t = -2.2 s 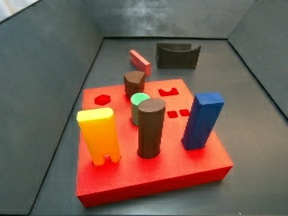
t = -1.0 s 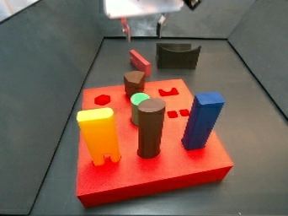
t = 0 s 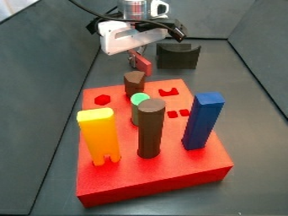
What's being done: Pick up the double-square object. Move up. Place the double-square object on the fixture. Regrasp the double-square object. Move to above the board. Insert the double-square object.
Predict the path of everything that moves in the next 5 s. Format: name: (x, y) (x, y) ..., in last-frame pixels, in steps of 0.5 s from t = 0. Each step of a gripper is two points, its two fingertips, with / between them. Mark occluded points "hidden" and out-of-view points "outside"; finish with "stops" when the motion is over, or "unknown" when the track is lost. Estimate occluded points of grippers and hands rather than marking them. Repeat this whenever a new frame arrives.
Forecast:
red double-square peg: (141, 63) (141, 64) (139, 60) (139, 50) (139, 33) (144, 22) (149, 12) (155, 2) (164, 2) (172, 2) (176, 1)
gripper: (144, 63)/(131, 68) (142, 65)/(133, 69) (141, 63)/(131, 66) (141, 53)/(131, 57) (142, 38)/(131, 41) (142, 17)/(130, 20) (148, 3)/(134, 6) (162, 2)/(147, 3) (174, 2)/(159, 3) (180, 4)/(165, 5) (183, 2)/(169, 2)

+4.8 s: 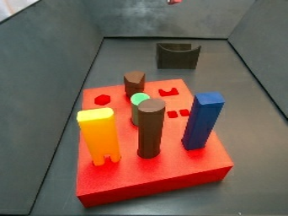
red double-square peg: (174, 1) (178, 1) (179, 12) (178, 29) (178, 40) (178, 44) (177, 46) stops
gripper: (181, 3)/(168, 3) (186, 3)/(173, 2) (184, 21)/(172, 20) (183, 41)/(171, 41) (183, 53)/(172, 52) (192, 43)/(167, 43) (196, 24)/(169, 24) (203, 7)/(172, 5) (207, 3)/outside (205, 2)/outside (204, 1)/outside

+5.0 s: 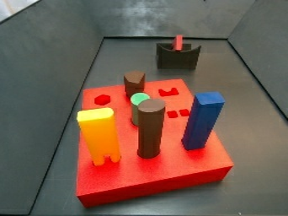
red double-square peg: (177, 46) (177, 46) (177, 46) (177, 46) (177, 46) (177, 46) (179, 46) (181, 42) (185, 21) (187, 4) (174, 2)
gripper: (204, 1)/outside outside outside (198, 2)/outside (192, 26)/(164, 25) (190, 43)/(164, 44) (190, 48)/(165, 48) (184, 45)/(173, 45) (191, 23)/(178, 23) outside outside

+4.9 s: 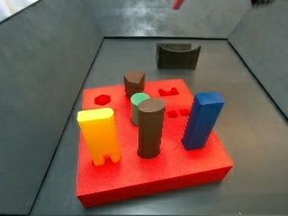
red double-square peg: (179, 2) (154, 1) (137, 1) (138, 4) (149, 12) (158, 21) (164, 32) (175, 47) (186, 64) (187, 80) (186, 91)
gripper: outside outside outside outside outside (173, 10)/(150, 4) (176, 26)/(159, 18) (188, 48)/(174, 38) (196, 62)/(187, 51) (190, 87)/(183, 75) (192, 92)/(185, 80)

